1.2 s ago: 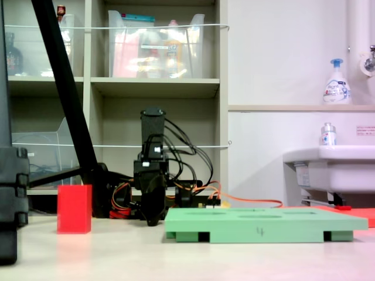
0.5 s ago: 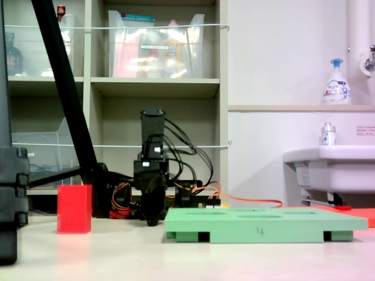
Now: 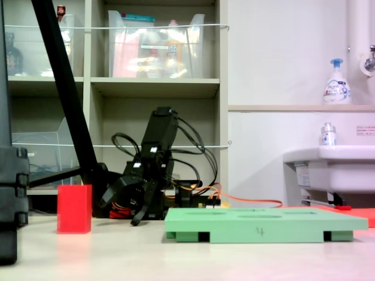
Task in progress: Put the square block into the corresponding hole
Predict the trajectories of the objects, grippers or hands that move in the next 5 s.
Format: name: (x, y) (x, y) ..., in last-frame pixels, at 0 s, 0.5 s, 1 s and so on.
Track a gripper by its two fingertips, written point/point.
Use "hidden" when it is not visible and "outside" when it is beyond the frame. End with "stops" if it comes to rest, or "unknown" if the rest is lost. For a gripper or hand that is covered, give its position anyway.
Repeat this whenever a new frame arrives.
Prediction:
red square block: (74, 209) (74, 209) (74, 209) (75, 209) (76, 209) (82, 202) (131, 176) (232, 166) (279, 184) (295, 195) (301, 206)
black robot gripper: (102, 205)/(134, 224) (94, 164)/(134, 180) (54, 149)/(113, 182) (40, 176)/(98, 204) (52, 207)/(96, 212) (64, 199)/(102, 203) (116, 174)/(151, 175) (215, 168)/(250, 164) (260, 188)/(296, 182) (275, 199)/(311, 192) (275, 208)/(322, 203)

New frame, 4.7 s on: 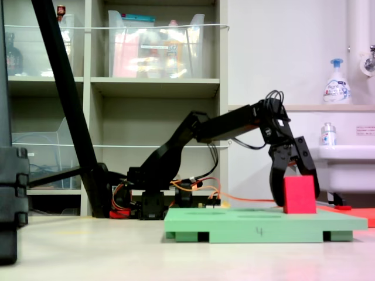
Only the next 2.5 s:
red square block: (301, 200) (302, 210) stops
black robot gripper: (281, 205)/(316, 197) (271, 210)/(325, 207) (252, 164)/(322, 169) outside (137, 167)/(142, 166) (146, 213)/(149, 213)

